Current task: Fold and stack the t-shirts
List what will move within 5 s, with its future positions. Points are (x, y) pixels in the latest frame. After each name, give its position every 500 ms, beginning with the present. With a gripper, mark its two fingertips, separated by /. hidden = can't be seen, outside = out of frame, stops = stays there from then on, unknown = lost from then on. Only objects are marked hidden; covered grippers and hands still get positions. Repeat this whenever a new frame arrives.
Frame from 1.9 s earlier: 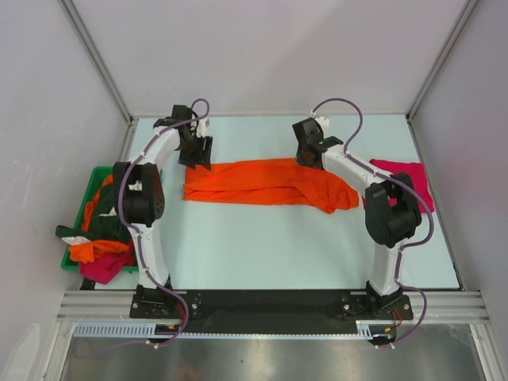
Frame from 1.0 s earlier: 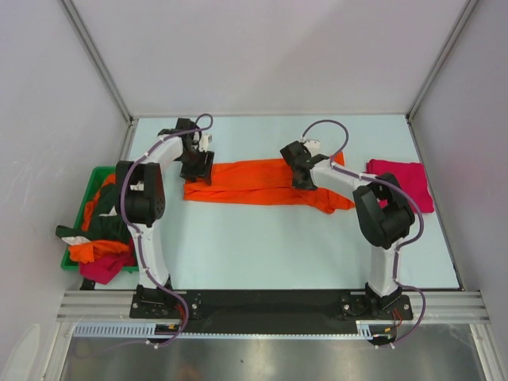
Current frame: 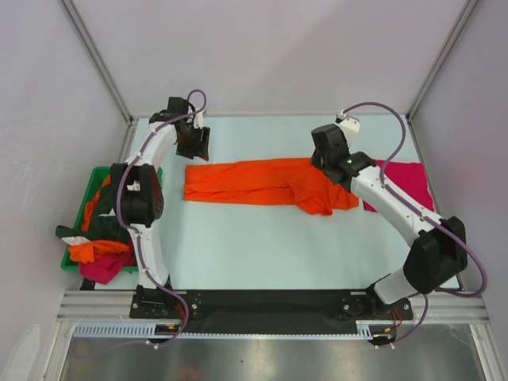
orange t-shirt: (274, 182) (274, 182) (274, 182) (274, 182) (274, 182) (271, 182) (264, 182) (257, 182) (253, 184) stops
robot's left gripper: (194, 159)/(208, 160) (193, 171)/(206, 173) (192, 156)/(205, 158) (197, 157)/(208, 157) (198, 163)/(205, 164) (200, 167)/(200, 167) (195, 179)/(195, 179) (193, 198)/(193, 198) (213, 211)/(213, 211) (215, 208)/(215, 208) (203, 177)/(203, 177)
robot's right gripper: (317, 158)/(326, 161) (316, 185)/(323, 187) (310, 188)/(313, 189) (314, 217)/(314, 217) (316, 233)/(316, 233) (318, 220)/(318, 220) (323, 198)/(323, 198) (318, 179)/(318, 179) (301, 166)/(301, 166) (299, 165)/(299, 165) (304, 167)/(304, 167)

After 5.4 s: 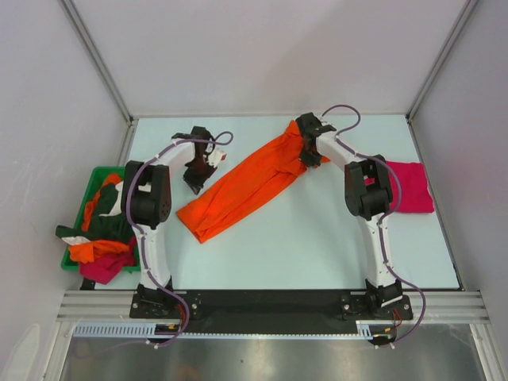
orange t-shirt: (253, 183) (256, 186) (259, 190) (262, 200) (264, 204) stops
robot's left gripper: (198, 193)/(198, 193) (199, 202)/(199, 202) (217, 227)/(217, 227) (239, 251)/(239, 251) (248, 247)/(248, 247) (226, 187)/(233, 194) (238, 200)/(243, 203) (247, 206)/(252, 209) (234, 228)/(237, 231) (226, 236)/(230, 238) (223, 211)/(225, 212)
robot's right gripper: (310, 165)/(310, 165) (308, 161)/(308, 161) (304, 158)/(304, 158) (290, 158)/(290, 158) (292, 163)/(292, 163) (299, 145)/(311, 149) (266, 211)/(272, 211) (268, 219)/(272, 219) (269, 218)/(273, 219) (269, 217)/(276, 218) (267, 226)/(279, 226)

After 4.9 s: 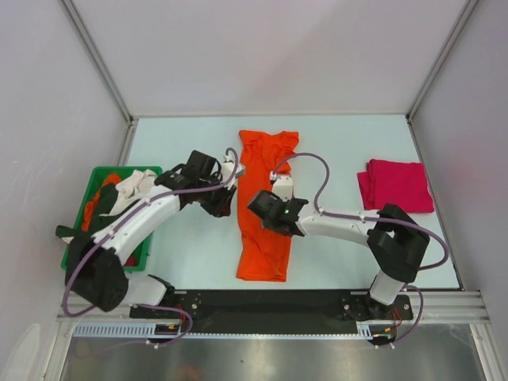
robot's left gripper: (225, 211)/(229, 214) (206, 194)/(209, 196) (166, 182)/(170, 183) (174, 181)/(181, 182) (171, 185)/(197, 189) (170, 182)/(195, 186) (169, 182)/(195, 186) (164, 183)/(190, 185) (180, 159)/(208, 154) (208, 225)/(235, 222) (223, 249)/(249, 248)
robot's right gripper: (269, 219)/(282, 219) (267, 243)/(279, 243) (271, 216)/(285, 216) (261, 221)/(275, 222) (271, 210)/(285, 212) (326, 183)/(342, 187) (306, 168)/(323, 168) (311, 169)/(329, 170) (309, 178)/(326, 177) (299, 211)/(314, 209) (279, 253)/(292, 249)

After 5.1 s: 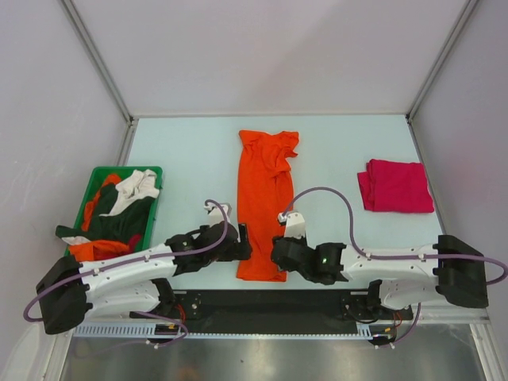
robot's left gripper: (225, 249)/(250, 248) (230, 251)/(255, 250) (228, 256)/(253, 255) (230, 252)/(254, 250) (228, 256)/(252, 254) (229, 258)/(252, 255) (237, 261)/(257, 258) (229, 272)/(246, 270) (236, 274)/(249, 273) (223, 279)/(238, 278) (227, 273)/(241, 273)
robot's right gripper: (277, 256)/(290, 252) (276, 271)/(288, 268) (281, 282)/(293, 279) (268, 276)/(280, 272) (279, 266)/(291, 264) (279, 271)/(290, 269) (278, 277)/(289, 275) stops

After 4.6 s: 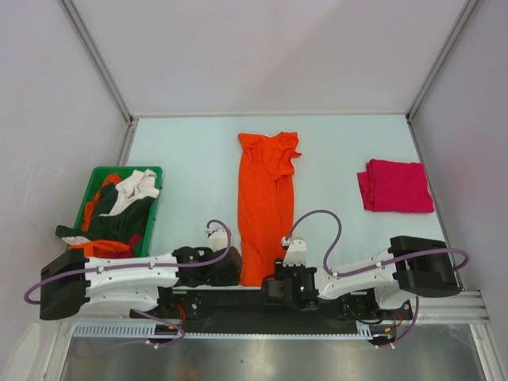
robot's left gripper: (224, 278)/(239, 278) (227, 273)/(242, 272) (232, 278)/(246, 279) (232, 276)/(246, 277) (229, 272)/(243, 273) (230, 275)/(245, 276) (230, 276)/(244, 277) (235, 277)/(246, 279) (234, 279)/(242, 281) (235, 282)/(242, 283) (239, 283)/(239, 283)

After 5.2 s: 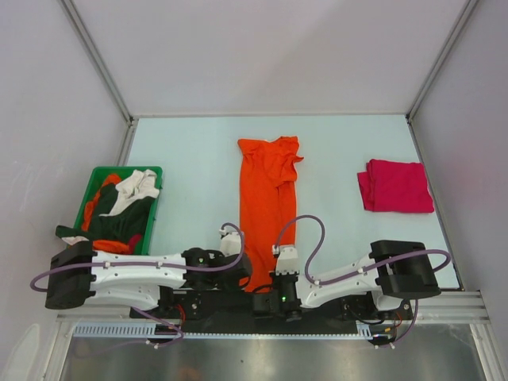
orange t-shirt: (268, 214) (268, 207) (268, 192) (268, 186) stops
robot's left gripper: (237, 281)/(237, 281) (239, 270)/(239, 270) (238, 227)/(238, 227) (243, 196)/(243, 196) (244, 187)/(244, 187) (232, 175)/(254, 172) (250, 192)/(251, 192) (264, 191)/(267, 190) (254, 194)/(262, 193) (245, 213)/(254, 212) (240, 220)/(250, 219)
robot's right gripper: (284, 286)/(286, 286) (287, 274)/(288, 274) (287, 222)/(289, 222) (290, 196)/(292, 196) (289, 189)/(290, 189) (280, 176)/(296, 176) (281, 195)/(281, 195) (285, 193)/(285, 193) (282, 189)/(291, 189) (291, 214)/(302, 214) (294, 226)/(305, 227)

